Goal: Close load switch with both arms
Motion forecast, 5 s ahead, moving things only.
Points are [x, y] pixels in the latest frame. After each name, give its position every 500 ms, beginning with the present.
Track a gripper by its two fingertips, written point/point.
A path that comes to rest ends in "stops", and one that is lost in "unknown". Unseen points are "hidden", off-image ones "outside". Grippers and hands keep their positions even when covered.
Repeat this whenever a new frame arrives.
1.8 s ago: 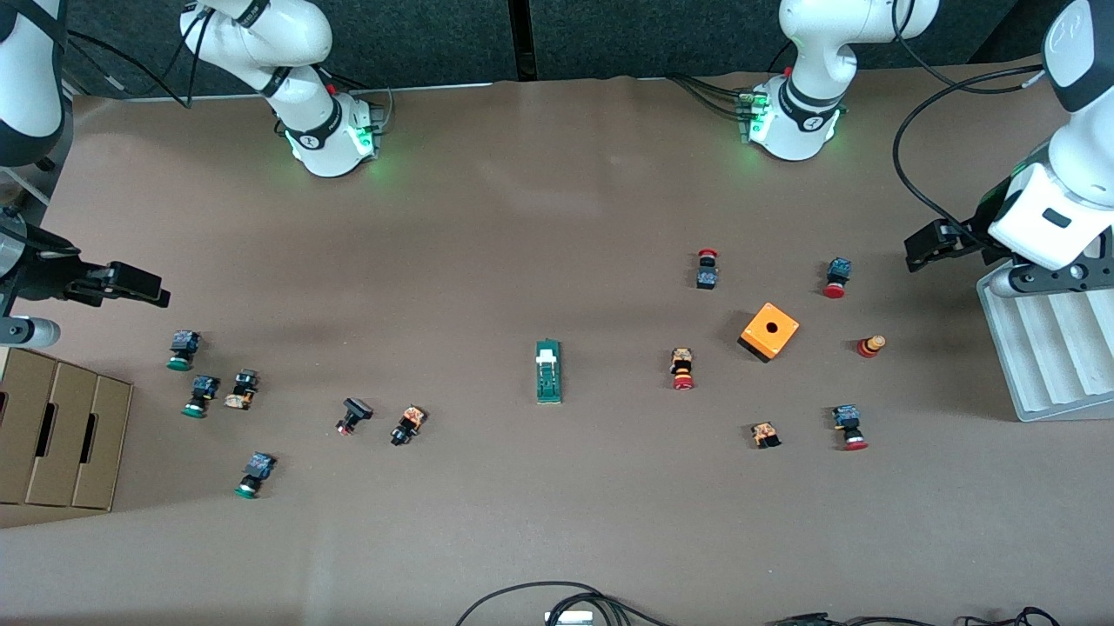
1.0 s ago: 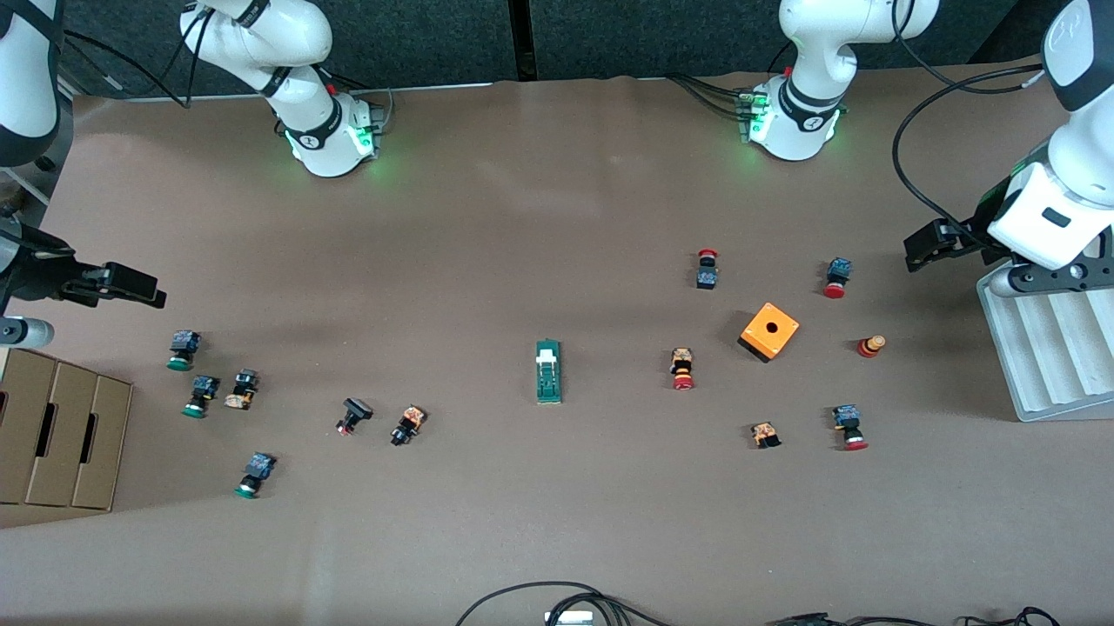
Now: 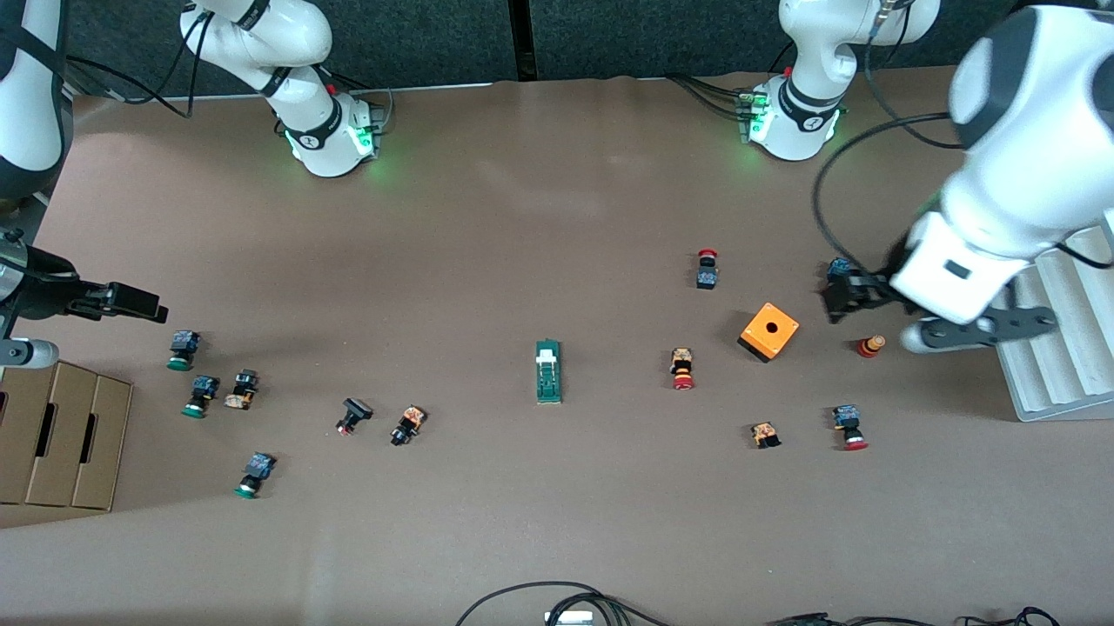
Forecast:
robot's left gripper: [834, 318]/[904, 309] [695, 327]/[758, 309] [599, 341]/[657, 325] [551, 333]/[602, 318] [535, 335]/[582, 324] [528, 340]/[573, 331] [526, 356]/[570, 349] [522, 359]/[566, 353] [528, 360]/[571, 356] stops
robot's right gripper: [105, 315]/[164, 318] [104, 323]/[162, 327] [116, 334]/[173, 332] [122, 338]/[178, 333] [138, 349]/[191, 336] [157, 367]/[209, 348] [182, 374]/[231, 353] [222, 384]/[268, 360] [235, 393]/[282, 367] [255, 391]/[302, 362] [293, 380]/[336, 347]

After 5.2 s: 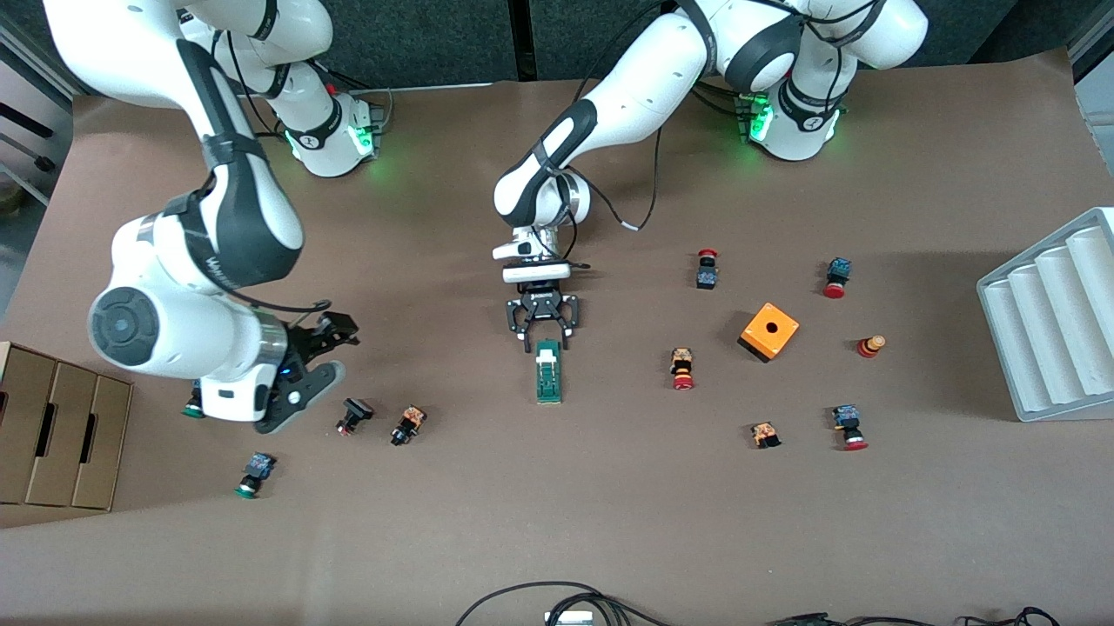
robot's right gripper: [312, 376]/[354, 341] [375, 380]/[412, 340] [418, 395]/[444, 351] [453, 397]/[475, 352] [486, 393]/[504, 348] [510, 388]/[526, 345] [519, 390]/[531, 347] [532, 386]/[540, 342] [544, 381]/[550, 339] stops

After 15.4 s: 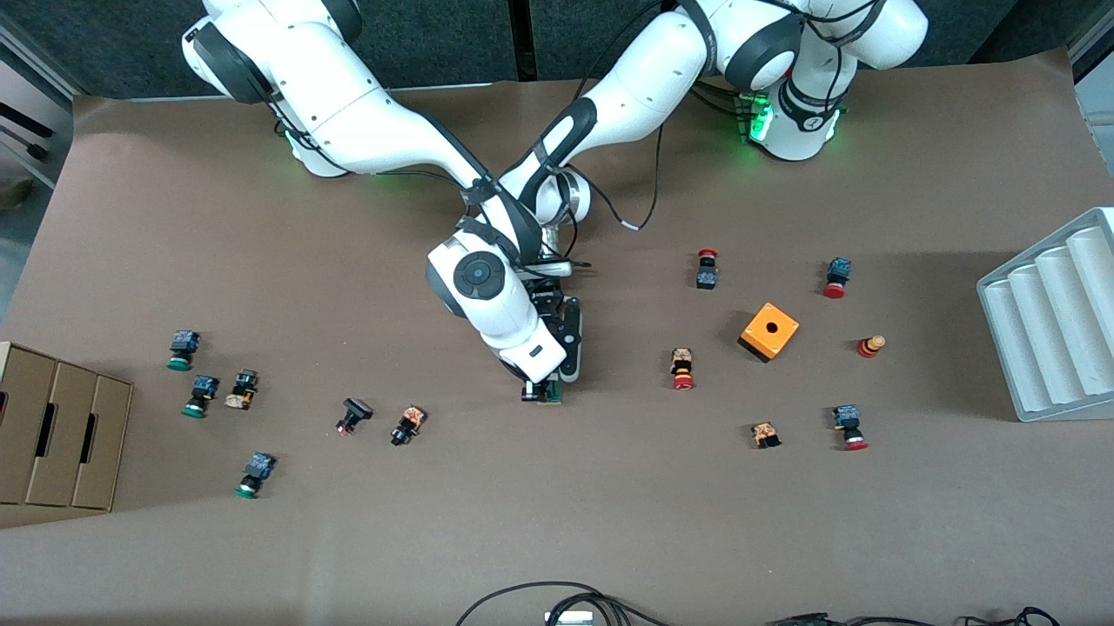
robot's right gripper: [546, 395]/[548, 373] [547, 398]/[549, 375] [547, 403]/[549, 381] [547, 406]/[550, 384] [548, 409]/[550, 387] [548, 411]/[551, 389] [549, 412]/[551, 389] [549, 412]/[551, 389] [549, 412]/[552, 390] [550, 413]/[553, 391] [546, 422]/[551, 385]

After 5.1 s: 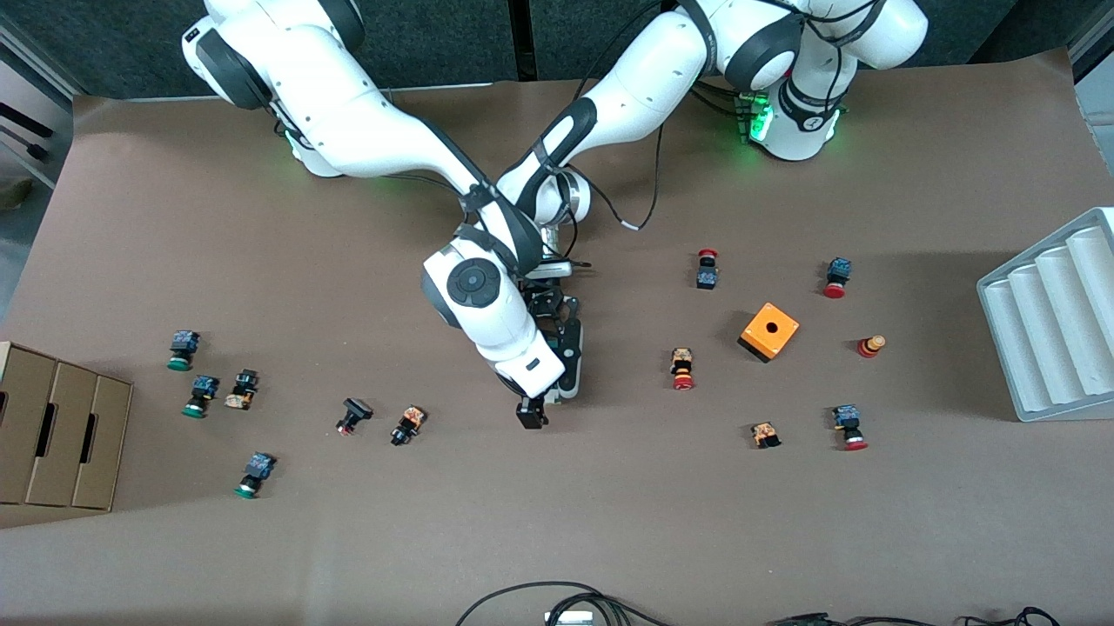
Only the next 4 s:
robot's left gripper: [538, 356]/[560, 354] [538, 356]/[560, 354] [526, 355]/[565, 351] [524, 348]/[568, 341] [523, 330]/[566, 323] [537, 319]/[575, 322] [574, 317]/[618, 331] [636, 314]/[690, 338] [736, 296]/[800, 315]
robot's right gripper: [544, 420]/[549, 379] [520, 403]/[529, 354] [458, 394]/[487, 346] [311, 421]/[362, 374] [195, 434]/[256, 398] [95, 421]/[156, 395] [51, 412]/[114, 392] [40, 364]/[103, 364] [67, 278]/[134, 276]

